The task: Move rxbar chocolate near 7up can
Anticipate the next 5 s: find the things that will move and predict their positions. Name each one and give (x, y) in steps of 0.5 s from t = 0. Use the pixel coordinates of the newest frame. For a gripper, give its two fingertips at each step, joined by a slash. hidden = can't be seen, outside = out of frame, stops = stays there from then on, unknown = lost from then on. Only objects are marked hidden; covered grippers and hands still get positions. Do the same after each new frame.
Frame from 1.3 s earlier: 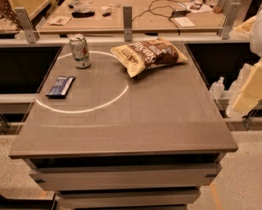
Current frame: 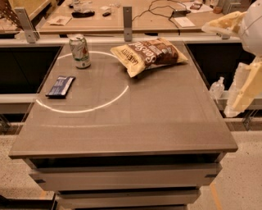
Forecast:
robot gripper: (202, 29)/(227, 116) (174, 36)/(206, 135) (151, 44)/(188, 143) (131, 53)/(171, 147) (110, 62)/(154, 151) (95, 54)/(142, 137) (75, 47)/(128, 125) (54, 41)/(113, 112) (44, 37)/(108, 97) (42, 36)/(107, 87) (46, 41)/(107, 84)

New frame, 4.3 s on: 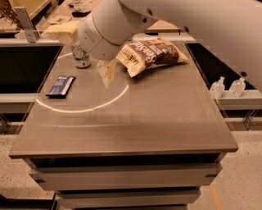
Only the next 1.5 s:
robot gripper: (41, 35)/(107, 87) (45, 40)/(107, 85) (45, 45)/(107, 84) (41, 52)/(103, 90)

